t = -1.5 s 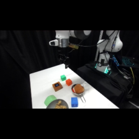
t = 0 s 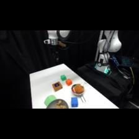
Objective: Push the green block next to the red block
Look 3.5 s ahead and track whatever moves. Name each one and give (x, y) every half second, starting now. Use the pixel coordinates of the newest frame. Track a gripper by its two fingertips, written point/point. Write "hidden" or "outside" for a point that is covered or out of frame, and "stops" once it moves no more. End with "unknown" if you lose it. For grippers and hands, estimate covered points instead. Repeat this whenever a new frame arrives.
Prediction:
green block: (63, 78) (63, 78) (63, 78) (63, 78) (64, 78) (65, 79) (67, 80) (68, 81)
black robot gripper: (57, 61)/(54, 59) (57, 66)/(54, 63) (59, 71)/(57, 68) (61, 74)/(58, 71) (61, 76)/(58, 73) (63, 77)/(59, 75) (65, 78)/(61, 75) (66, 79)/(62, 76)

